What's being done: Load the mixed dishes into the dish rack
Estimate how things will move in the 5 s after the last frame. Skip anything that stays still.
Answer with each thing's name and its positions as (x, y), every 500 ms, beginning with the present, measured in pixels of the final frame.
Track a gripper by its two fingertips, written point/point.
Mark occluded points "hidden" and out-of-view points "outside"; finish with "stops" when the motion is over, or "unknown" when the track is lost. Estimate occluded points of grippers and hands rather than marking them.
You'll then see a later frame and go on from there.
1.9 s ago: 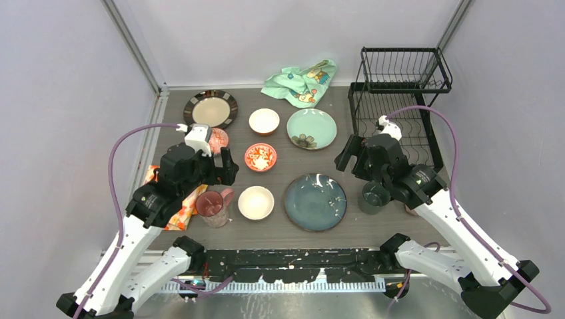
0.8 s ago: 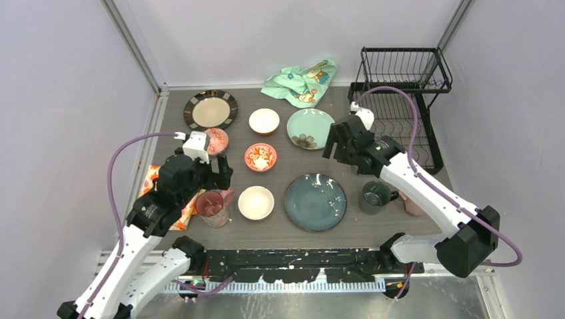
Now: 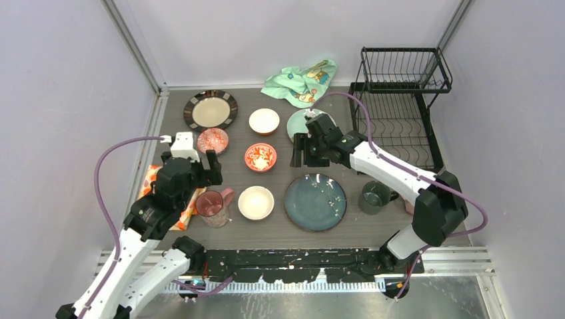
large dark teal plate: (315, 202) (315, 202) (315, 202) (315, 202) (315, 202) (315, 202) (303, 199) (297, 198) stops
left gripper: (221, 166)/(211, 151) (215, 177)/(208, 161) (226, 177)/(215, 158) (240, 179)/(229, 160) (243, 181)/(232, 162) (246, 182)/(236, 161) (246, 183)/(238, 160) (245, 183)/(238, 160) (246, 185)/(238, 161) stops
right gripper: (292, 166)/(306, 166) (297, 162)/(312, 163) (301, 173)/(317, 174) (312, 181)/(327, 185) (324, 189)/(338, 196) (324, 196)/(337, 202) (314, 195)/(328, 200) (312, 189)/(327, 194) (311, 187)/(324, 190) (310, 185)/(320, 187) (315, 184)/(319, 185)

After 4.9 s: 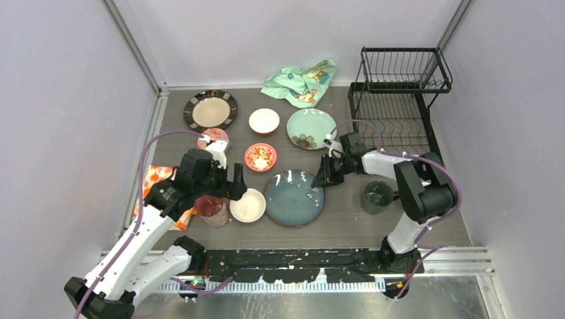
large dark teal plate: (294, 197) (308, 185) (315, 169) (315, 158) (305, 155) (302, 151) (300, 153) (298, 156) (301, 154) (312, 127) (344, 84)
left gripper: (246, 188)/(238, 163) (246, 189)/(237, 164) (256, 185)/(241, 156) (268, 175)/(247, 144) (281, 157)/(257, 127) (282, 155)/(265, 135) (280, 157)/(277, 154) (278, 160)/(276, 158) (276, 164)/(260, 146) (261, 169)/(238, 142) (246, 175)/(230, 153)
right gripper: (312, 186)/(316, 187) (327, 175)/(331, 176) (337, 164)/(340, 167) (338, 158)/(342, 162) (329, 159)/(332, 162) (325, 157)/(329, 161) (321, 156)/(328, 163) (317, 155)/(326, 164) (321, 155)/(324, 158) (333, 129)/(337, 133) (364, 89)/(367, 94)

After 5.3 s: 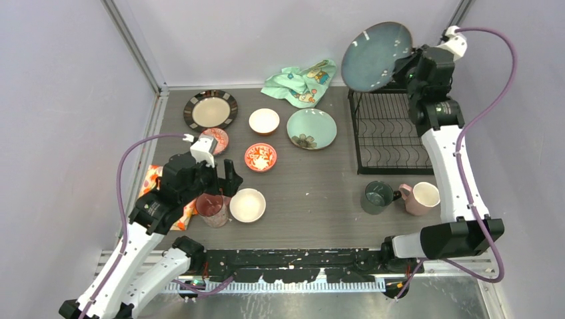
large dark teal plate: (377, 56) (423, 41) (441, 39) (440, 44) (435, 45) (431, 48) (438, 45) (449, 39) (449, 41) (445, 47) (446, 46)
right gripper: (394, 64)/(395, 70) (432, 56)/(435, 61) (448, 54)/(452, 57) (447, 55)/(451, 58) (443, 58)/(447, 60) (439, 62)/(442, 65) (446, 60)/(449, 63) (456, 56)/(460, 58) (456, 58)/(459, 61) (452, 63)/(455, 65) (451, 63)/(454, 66)

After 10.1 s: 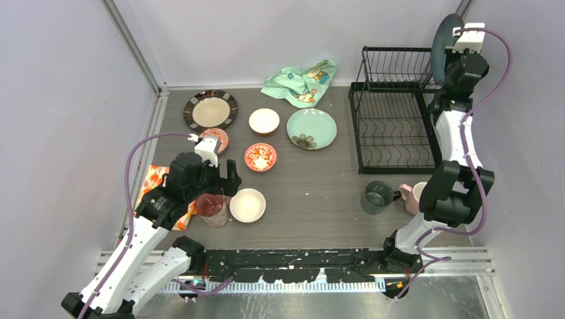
large dark teal plate: (448, 49) (457, 37) (453, 43) (449, 49) (453, 47) (454, 42) (446, 41) (441, 47) (435, 50) (432, 52) (429, 55)
right gripper: (445, 67)/(448, 70) (452, 59)/(456, 62) (450, 62)/(454, 65) (448, 68)/(452, 70) (452, 65)/(455, 68) (453, 60)/(456, 63) (446, 59)/(449, 62) (442, 64)/(445, 66) (438, 67)/(442, 69) (434, 69)/(438, 72) (431, 67)/(439, 72)

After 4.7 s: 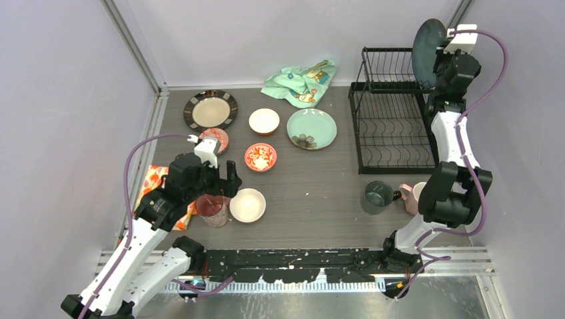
left gripper: (242, 181)/(231, 161) (241, 180)/(231, 160) (239, 179)/(230, 158) (236, 160)/(226, 130) (220, 123)/(202, 97) (191, 134)/(193, 118) (188, 131)/(192, 120) (190, 124)/(192, 116) (193, 119)/(193, 114) (193, 116)/(193, 113) (189, 110)/(189, 108)
right gripper: (433, 69)/(437, 71) (429, 68)/(439, 74) (424, 71)/(440, 81) (382, 105)/(402, 121) (346, 129)/(370, 142) (338, 133)/(363, 145) (338, 131)/(362, 143) (338, 128)/(362, 140) (339, 127)/(362, 140) (342, 127)/(365, 141) (348, 126)/(371, 143)

